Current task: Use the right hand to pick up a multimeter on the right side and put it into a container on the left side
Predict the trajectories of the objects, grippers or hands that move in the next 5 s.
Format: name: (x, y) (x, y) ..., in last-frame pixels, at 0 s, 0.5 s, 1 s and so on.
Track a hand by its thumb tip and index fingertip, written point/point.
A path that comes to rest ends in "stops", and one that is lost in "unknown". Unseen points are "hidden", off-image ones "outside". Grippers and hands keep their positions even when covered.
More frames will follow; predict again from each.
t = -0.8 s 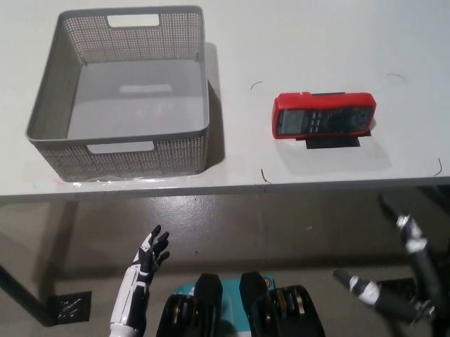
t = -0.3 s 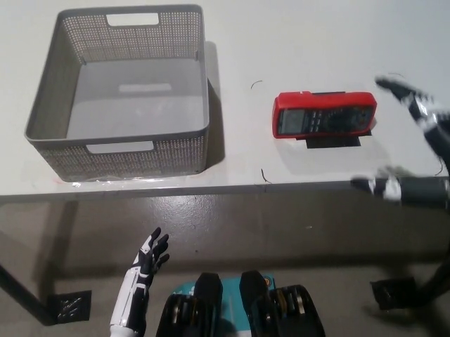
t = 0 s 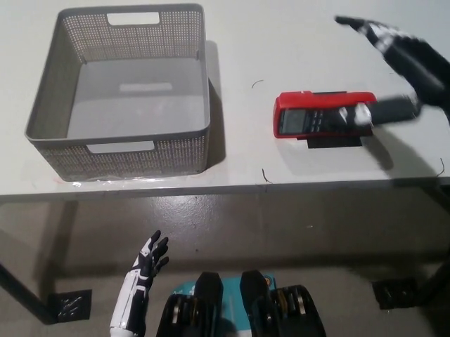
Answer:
red multimeter: (326, 114) (326, 114) (326, 114) (323, 122) (319, 130) (319, 122) (343, 101) (371, 87) (359, 90) (329, 71) (298, 33)
left robot hand: (151, 256)/(159, 231) (148, 258)/(155, 233) (143, 258)/(150, 234) (146, 261)/(154, 237) (150, 263)/(158, 239) (150, 262)/(158, 239) (149, 264)/(158, 241) (148, 268)/(157, 244) (143, 275)/(152, 251) (138, 283)/(147, 259) (137, 291)/(146, 267)
right robot hand: (321, 120)/(336, 19) (311, 77)/(318, 15) (318, 96)/(329, 53) (301, 132)/(312, 85) (284, 161)/(296, 111) (284, 140)/(297, 98) (308, 92)/(337, 63) (351, 55)/(384, 56) (367, 52)/(389, 67) (357, 42)/(365, 52) (336, 17)/(334, 22)

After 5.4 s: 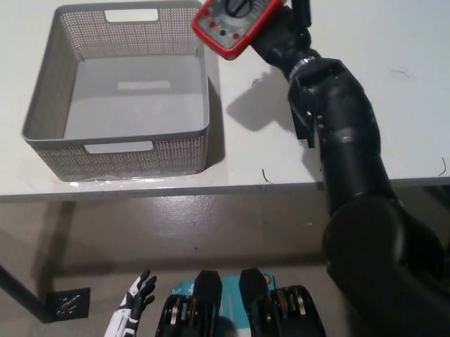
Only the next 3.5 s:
red multimeter: (255, 1) (164, 49) (152, 85) (136, 105) (127, 113) stops
left robot hand: (139, 294)/(148, 270) (153, 297)/(162, 272) (164, 298)/(174, 273) (170, 298)/(181, 273) (172, 300)/(182, 275) (172, 304)/(181, 279) (170, 305)/(180, 280) (162, 298)/(172, 274)
right robot hand: (295, 0)/(290, 0) (169, 7)/(190, 20) (133, 39)/(169, 32) (127, 40)/(164, 23) (180, 31)/(212, 10) (269, 48)/(297, 25) (327, 186)/(355, 148) (292, 330)/(299, 258)

